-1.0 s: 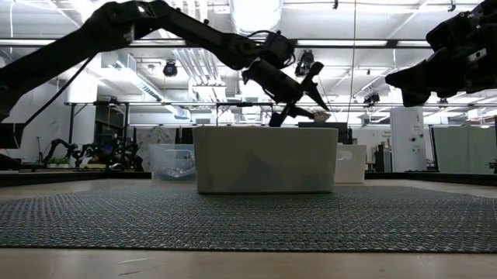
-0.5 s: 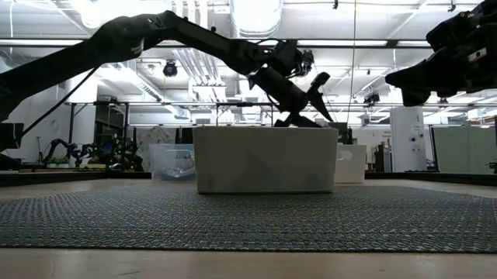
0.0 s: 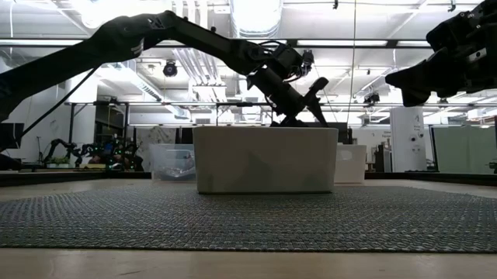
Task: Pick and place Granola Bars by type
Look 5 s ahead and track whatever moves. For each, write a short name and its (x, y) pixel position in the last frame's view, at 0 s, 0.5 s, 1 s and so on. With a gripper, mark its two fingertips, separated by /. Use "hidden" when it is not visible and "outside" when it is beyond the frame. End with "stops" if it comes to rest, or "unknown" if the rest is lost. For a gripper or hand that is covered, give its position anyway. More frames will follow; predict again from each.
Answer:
robot's left gripper: (319, 130)/(325, 122) (320, 127)/(326, 120) (320, 112)/(326, 104) (328, 99)/(328, 99) (329, 54)/(329, 54) (306, 22)/(306, 22) outside outside (163, 21)/(163, 21) (140, 25)/(140, 25) (129, 45)/(129, 45)

